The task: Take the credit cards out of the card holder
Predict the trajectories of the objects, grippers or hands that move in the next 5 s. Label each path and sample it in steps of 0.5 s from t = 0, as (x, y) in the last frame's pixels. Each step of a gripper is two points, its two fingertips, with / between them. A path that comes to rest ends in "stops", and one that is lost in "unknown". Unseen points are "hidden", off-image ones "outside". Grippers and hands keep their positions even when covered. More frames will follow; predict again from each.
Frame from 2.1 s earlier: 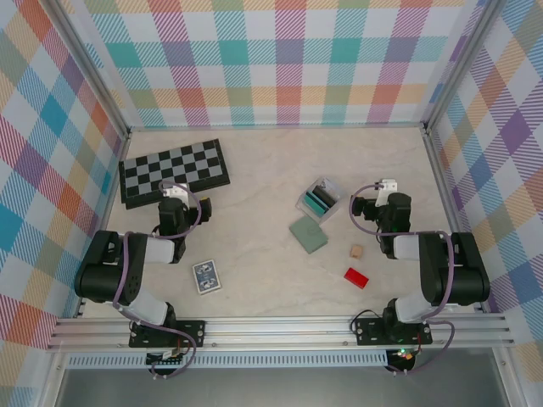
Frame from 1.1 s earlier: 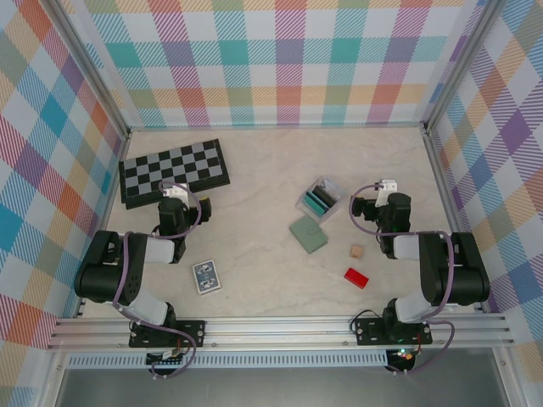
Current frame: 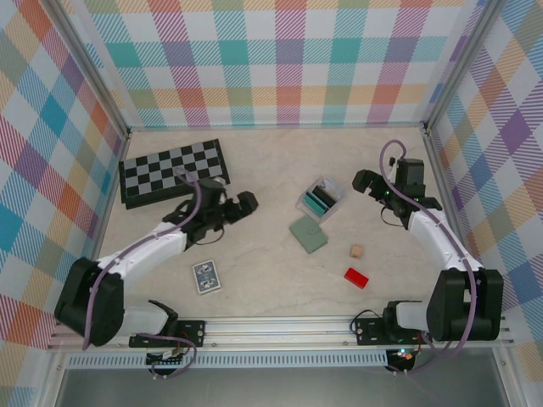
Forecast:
green card holder: (309, 234) (309, 234) (309, 234) (308, 234) (301, 234) (273, 235) (268, 234) stops
robot's left gripper: (230, 215)/(253, 202) (280, 237)/(293, 230) (290, 237)/(299, 231) (293, 237)/(300, 232) (290, 234)/(290, 234) (255, 231)/(255, 231) (228, 225)/(244, 215) (201, 244)/(222, 225) (205, 246)/(226, 226) (222, 241)/(237, 225) (245, 240)/(254, 231)
robot's right gripper: (359, 179)/(384, 191) (357, 182)/(382, 193) (356, 184)/(380, 195) (355, 184)/(379, 196) (353, 186)/(377, 197) (339, 190)/(363, 199) (282, 223)/(303, 219) (258, 237)/(272, 231) (261, 230)/(270, 226) (263, 229)/(268, 227) (266, 227)/(267, 227)

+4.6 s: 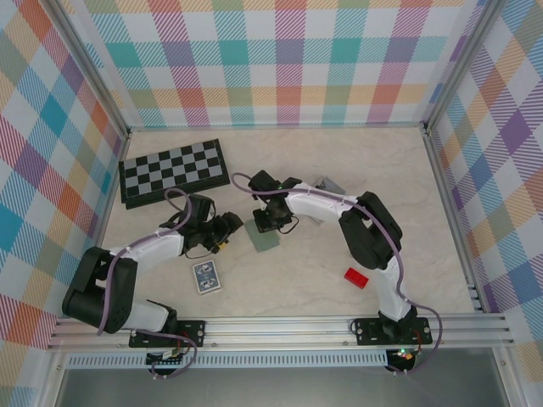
robot's left gripper: (228, 240)/(241, 226) (248, 237)/(257, 229) (239, 238)/(250, 230) (211, 235)/(225, 225) (228, 233)/(240, 224) (248, 232)/(256, 225) (257, 228)/(263, 222) (261, 225)/(267, 219) (275, 229)/(283, 223) (278, 230)/(286, 223) (271, 233)/(275, 230)
robot's right gripper: (263, 228)/(268, 227) (266, 227)/(267, 227) (271, 217)/(271, 217) (258, 212)/(259, 212) (276, 208)/(276, 208) (293, 208)/(293, 208) (284, 223)/(284, 223) (274, 228)/(279, 229) (290, 207)/(300, 209) (285, 214)/(293, 216) (285, 228)/(288, 229)

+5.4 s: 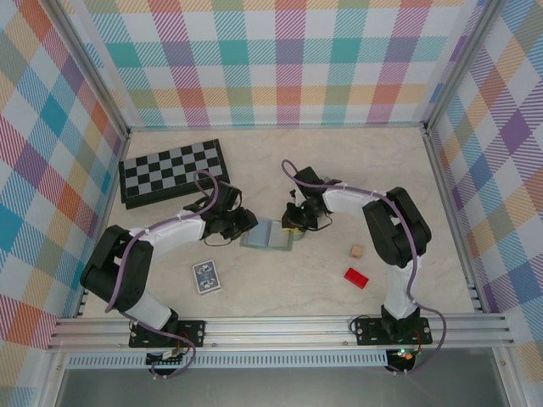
robot's left gripper: (248, 229)/(255, 224) (245, 237)/(253, 232) (244, 231)/(251, 227) (248, 234)/(256, 230) (259, 231)/(266, 227) (274, 236)/(280, 233) (280, 237)/(289, 233) (284, 237)/(289, 235) (269, 232)/(274, 230) (248, 235)/(260, 229) (255, 236)/(265, 230)
robot's right gripper: (285, 227)/(288, 228) (282, 226)/(286, 227) (282, 226)/(286, 227) (282, 227)/(286, 228) (279, 227)/(283, 228) (284, 226)/(287, 226) (292, 217)/(297, 218) (290, 217)/(294, 218) (286, 225)/(287, 226) stops

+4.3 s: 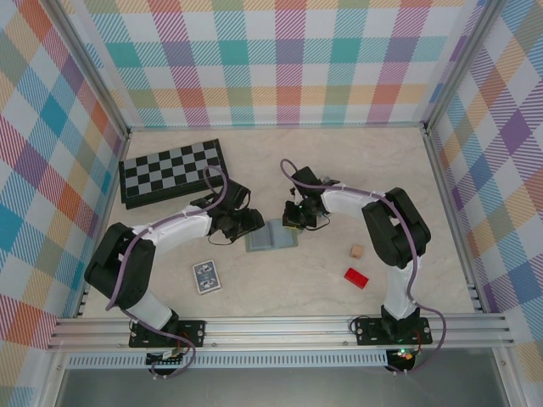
green card holder: (271, 235) (275, 235) (279, 234) (283, 234) (279, 235) (267, 237) (262, 238) stops
robot's left gripper: (246, 232)/(260, 225) (253, 235)/(263, 230) (263, 235)/(271, 230) (273, 231)/(278, 227) (272, 232)/(273, 232) (256, 238)/(259, 237) (261, 237)/(269, 234) (264, 233)/(274, 228) (258, 229)/(262, 226) (262, 232)/(264, 230) (261, 235)/(262, 234)
robot's right gripper: (285, 226)/(287, 226) (285, 226)/(287, 226) (284, 226)/(286, 226) (284, 226)/(286, 226) (281, 228)/(283, 229) (271, 228)/(274, 228) (281, 225)/(284, 226) (285, 219)/(289, 220) (271, 225)/(274, 225) (276, 232)/(281, 233) (277, 232)/(282, 232)

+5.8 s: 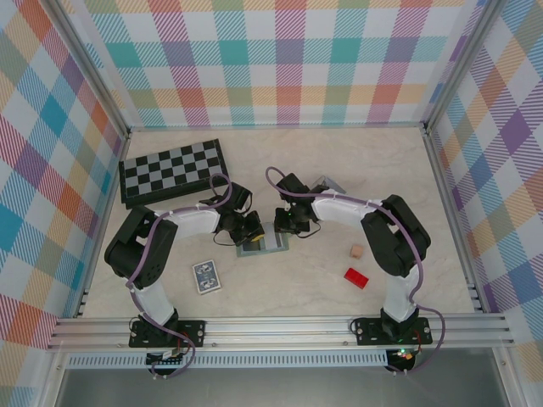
white credit card: (272, 237) (272, 237) (271, 237) (269, 237) (268, 237) (267, 237) (263, 237) (256, 237) (251, 238) (248, 239) (247, 240)
robot's left gripper: (261, 235)/(261, 235) (261, 235)/(261, 235) (260, 235)/(260, 235) (254, 232)/(254, 232) (256, 236)/(258, 235) (257, 237)/(257, 237) (245, 235)/(250, 233) (216, 229)/(228, 222) (206, 235)/(224, 224) (230, 234)/(235, 231) (233, 241)/(234, 240)
robot's right gripper: (278, 230)/(283, 230) (276, 231)/(281, 231) (272, 234)/(276, 234) (270, 231)/(274, 231) (274, 233)/(278, 234) (273, 234)/(277, 235) (265, 230)/(269, 231) (247, 226)/(253, 229) (237, 228)/(248, 233) (252, 232)/(259, 235) (254, 235)/(258, 236)

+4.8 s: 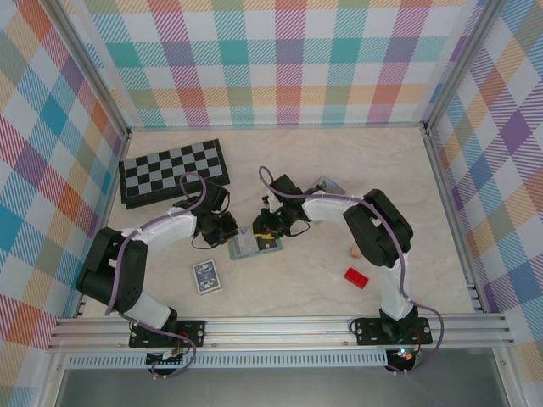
white credit card: (246, 240) (248, 240) (250, 239) (258, 236) (260, 235) (263, 235) (267, 218) (269, 201) (270, 196) (280, 192) (307, 171)
robot's left gripper: (233, 236)/(234, 235) (234, 241)/(234, 240) (233, 241)/(235, 240) (233, 240)/(235, 239) (245, 233)/(248, 232) (248, 238)/(249, 237) (246, 232)/(257, 225) (262, 216)/(271, 204) (270, 199)/(270, 198) (265, 205)/(269, 198) (215, 221)/(240, 207)
robot's right gripper: (254, 235)/(259, 236) (252, 236)/(256, 237) (254, 236)/(255, 237) (264, 232)/(265, 232) (264, 230)/(265, 230) (268, 230)/(268, 230) (280, 217)/(280, 217) (277, 197)/(277, 197) (278, 196)/(279, 198) (276, 198)/(276, 198) (314, 167)/(314, 167)

